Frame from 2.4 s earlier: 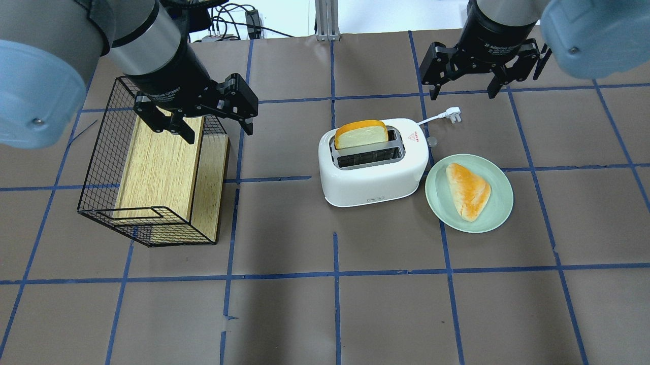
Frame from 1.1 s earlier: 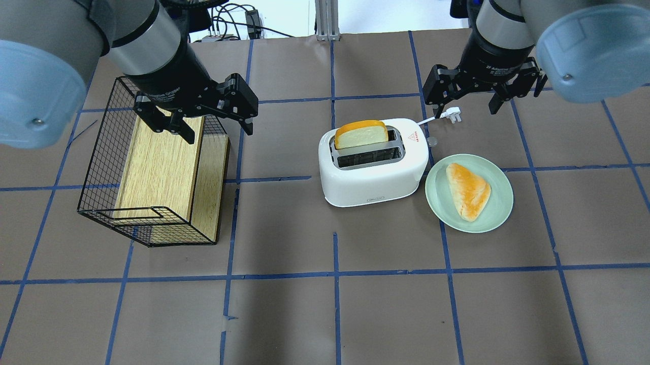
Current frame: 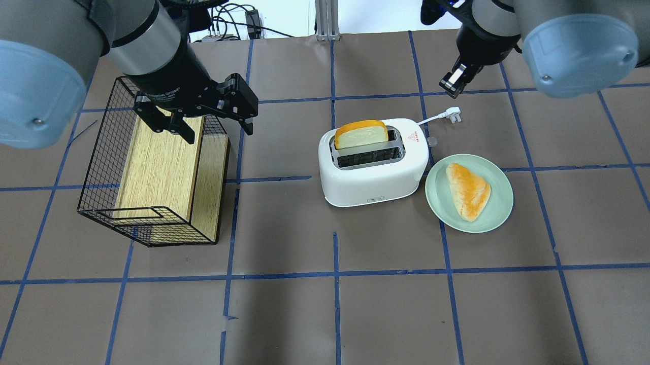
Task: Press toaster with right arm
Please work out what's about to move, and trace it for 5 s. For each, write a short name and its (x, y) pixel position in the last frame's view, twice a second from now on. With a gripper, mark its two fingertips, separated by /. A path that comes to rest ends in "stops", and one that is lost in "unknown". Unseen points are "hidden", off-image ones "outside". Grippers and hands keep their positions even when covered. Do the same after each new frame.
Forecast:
right gripper: (449, 93)/(454, 96) (443, 109)/(446, 112) (436, 124)/(439, 128) (432, 137)/(434, 142) (432, 143)/(434, 148) (432, 146)/(434, 151) (431, 149)/(433, 154) (431, 150)/(433, 155) (431, 151)/(433, 156) (431, 151)/(433, 156) (431, 140)/(433, 145)

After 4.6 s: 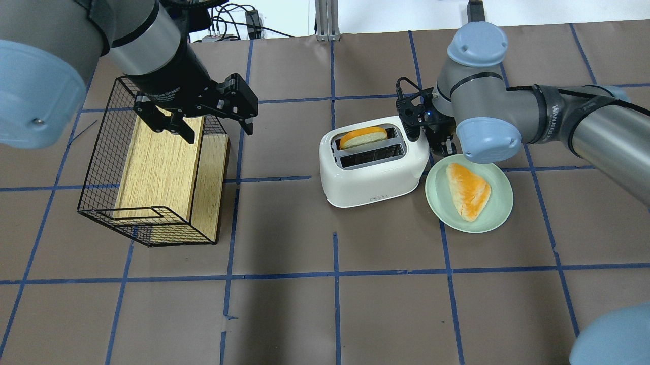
right gripper: (431, 151)/(433, 156) (431, 136)/(433, 141) (437, 115)/(439, 119) (444, 93)/(447, 96) (447, 72)/(452, 76) (449, 72)/(471, 66) (443, 74)/(477, 70) (439, 72)/(483, 68) (435, 68)/(490, 63) stops

